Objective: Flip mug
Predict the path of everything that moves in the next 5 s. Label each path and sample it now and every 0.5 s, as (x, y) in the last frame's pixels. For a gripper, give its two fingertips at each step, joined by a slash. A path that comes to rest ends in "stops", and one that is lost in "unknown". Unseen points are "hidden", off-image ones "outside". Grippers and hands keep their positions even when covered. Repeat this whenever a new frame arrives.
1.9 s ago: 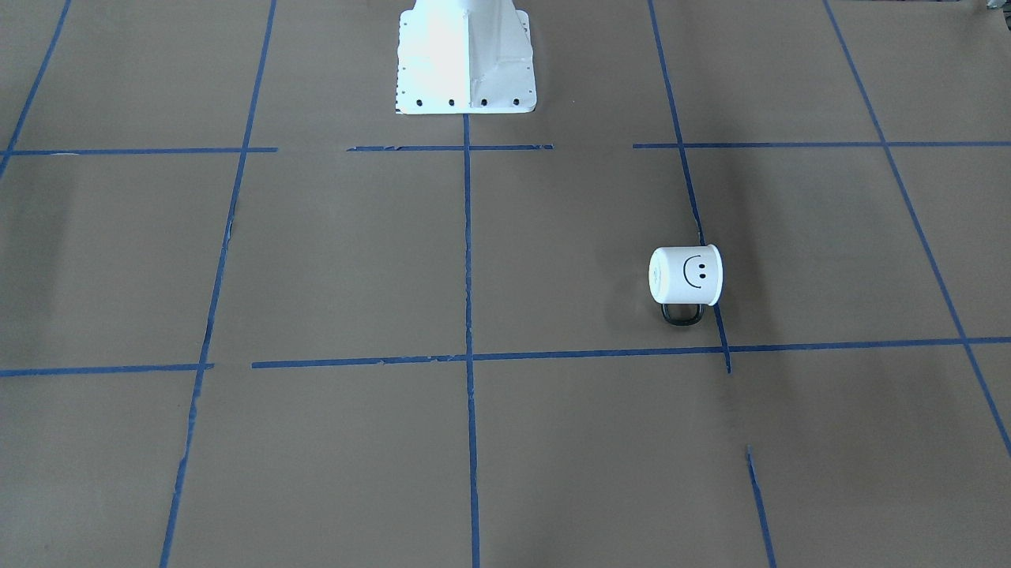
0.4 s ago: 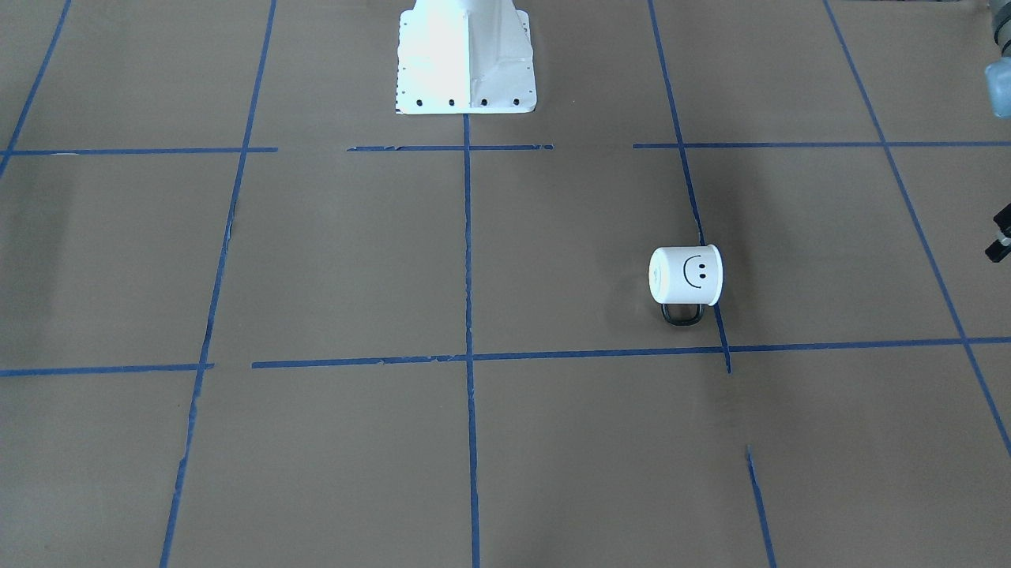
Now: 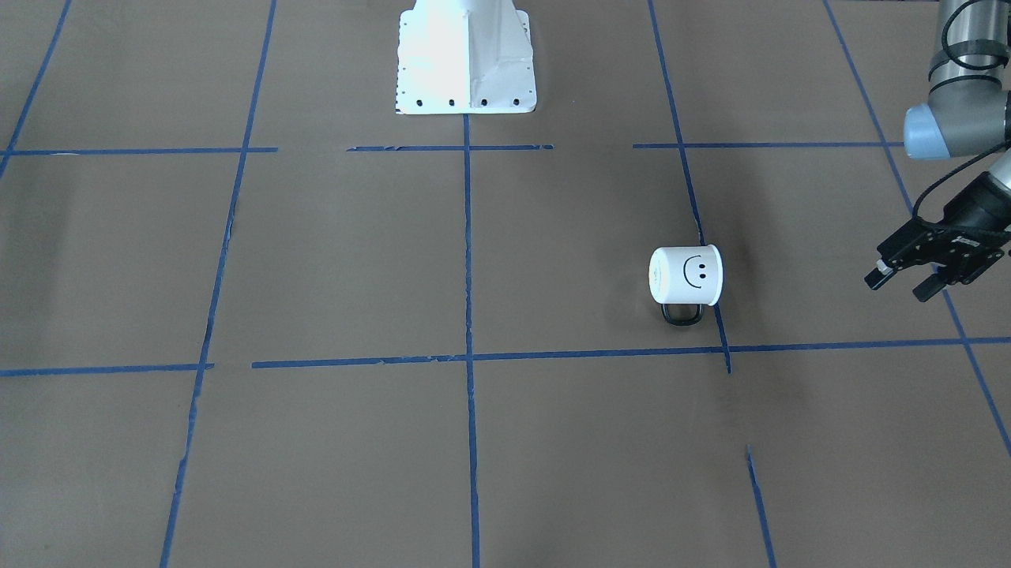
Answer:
white smiley mug with black handle: (686, 278) (686, 278) (686, 278) (686, 278) (686, 278) (686, 278) (680, 274) (655, 261) (630, 247) (601, 250) (562, 273)
robot's left gripper: (919, 296)/(874, 285) (842, 299)/(807, 285) (764, 292)/(738, 280) (725, 287)/(702, 276) (713, 283)/(691, 273) (703, 281)/(684, 272) (696, 279)/(681, 272) (673, 265)/(672, 264) (635, 239)/(634, 238) (593, 250)/(591, 250) (539, 278)/(536, 278)

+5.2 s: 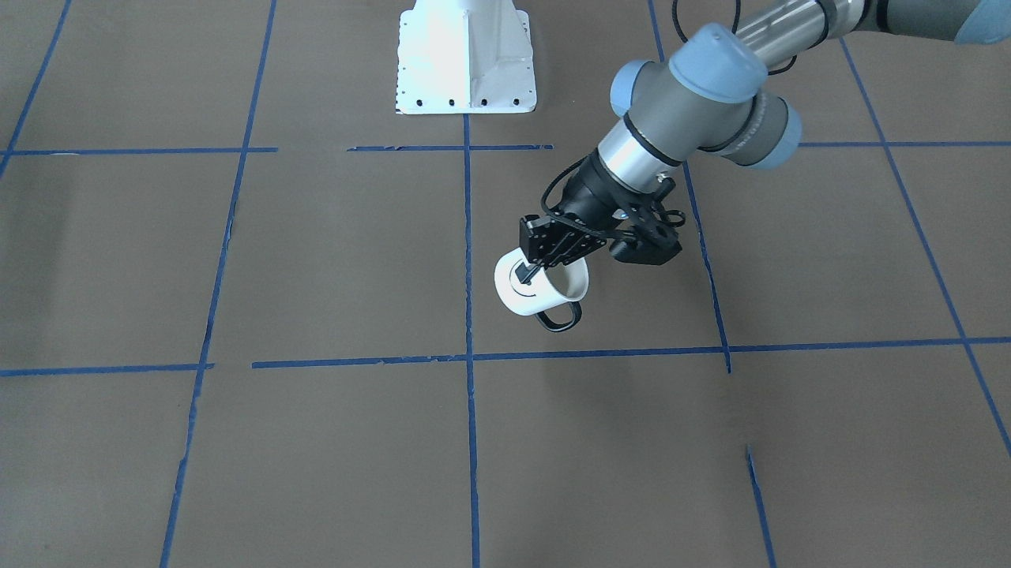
white smiley mug with black handle: (542, 284) (492, 281) (470, 283) (474, 286) (475, 286) (473, 283) stops
robot's left gripper: (511, 280)/(508, 280) (453, 279)/(449, 279) (439, 288)/(435, 288) (447, 292)/(443, 292) (449, 290)/(445, 290) (446, 285)/(442, 285) (445, 282)/(441, 282) (462, 279)/(419, 276) (467, 275)/(408, 269) (518, 270)/(452, 257) (622, 282)/(556, 264)

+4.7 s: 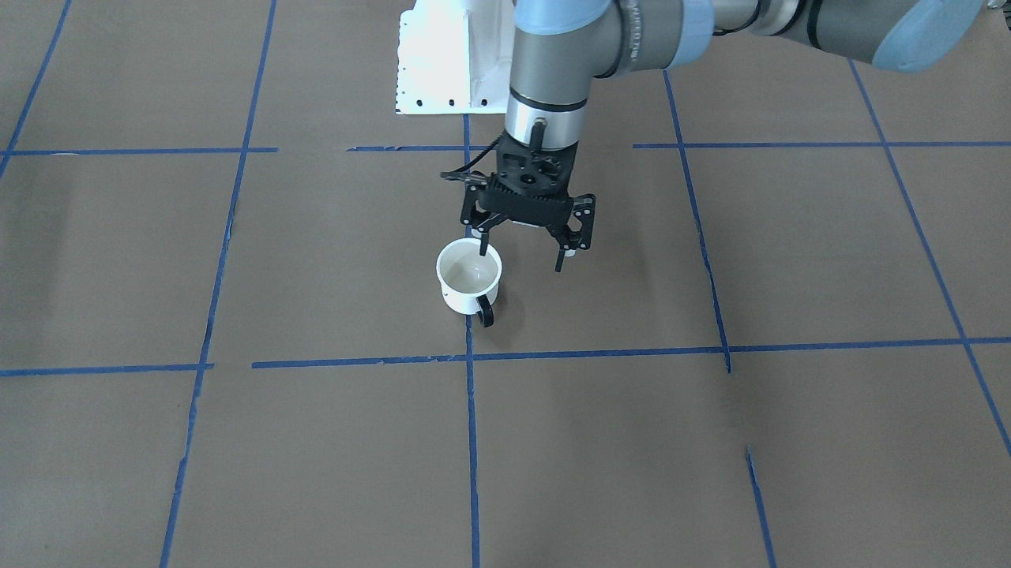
robot's left gripper: (552, 269)/(484, 255) (663, 293)/(598, 274) (830, 321)/(760, 299) (989, 282)/(920, 273) outside/(1009, 247) outside outside outside stops

